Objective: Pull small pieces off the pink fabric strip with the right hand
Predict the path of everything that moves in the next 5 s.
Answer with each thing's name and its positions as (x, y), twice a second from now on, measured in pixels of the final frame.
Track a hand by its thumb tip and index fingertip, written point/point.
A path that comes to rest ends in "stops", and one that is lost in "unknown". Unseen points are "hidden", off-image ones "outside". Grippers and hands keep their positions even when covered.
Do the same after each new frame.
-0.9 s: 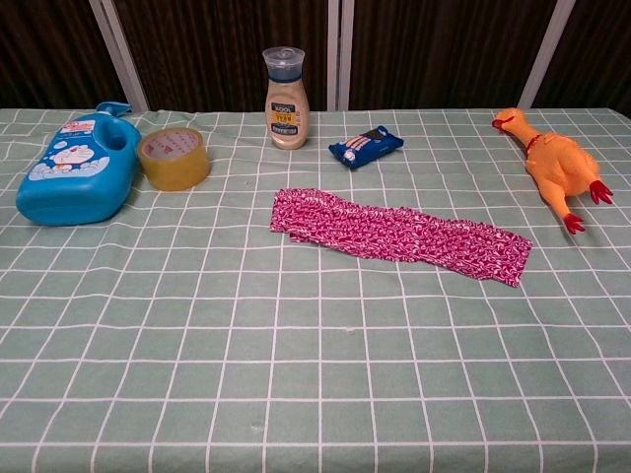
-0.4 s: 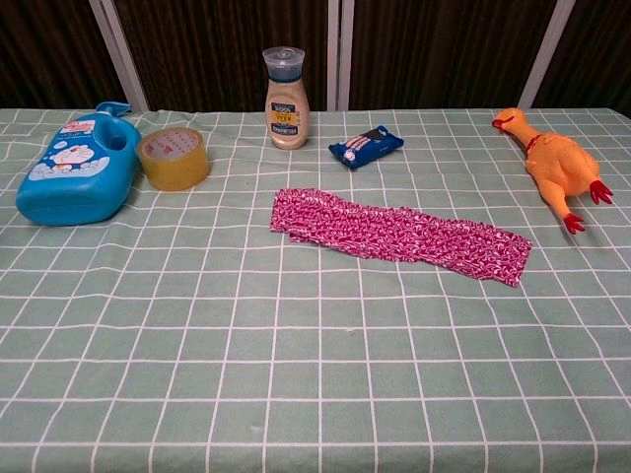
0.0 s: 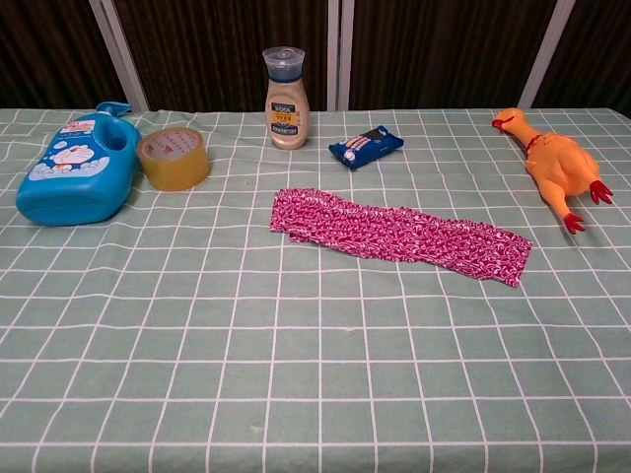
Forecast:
pink patterned piece: (506, 257) (506, 257) (506, 257) (510, 258) (521, 264) (524, 283) (523, 307) (523, 310) (515, 310) (489, 321) (462, 328)
pink patterned piece: (503, 256) (503, 256) (503, 256) (504, 257) (507, 259) (508, 268) (508, 273) stops
right robot hand: outside outside (599, 281)/(538, 230) (567, 288)/(490, 239) (579, 302)/(501, 251) (589, 326)/(505, 270) (572, 358)/(484, 306) (597, 349)/(510, 295) (598, 361)/(513, 305) (568, 375)/(485, 316) (541, 350)/(461, 294)

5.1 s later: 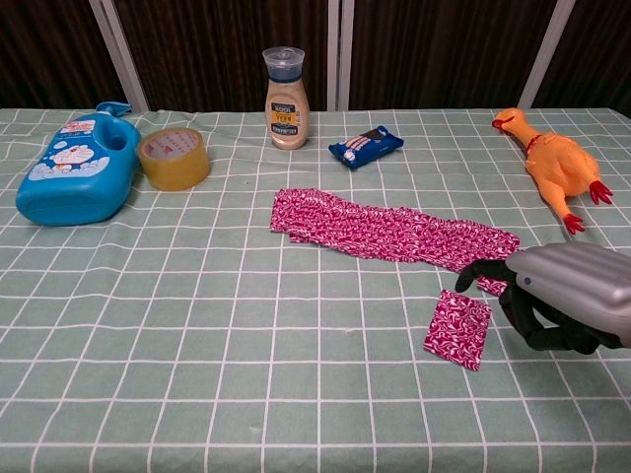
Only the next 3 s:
pink patterned piece: (507, 273) (507, 273) (515, 275) (537, 279) (579, 291) (617, 307) (617, 307)
right robot hand: (537, 347)/(457, 291) (579, 327)/(501, 263) (580, 325)/(505, 261) (608, 336)/(530, 270) (629, 343)/(569, 282) (629, 353)/(611, 289) outside

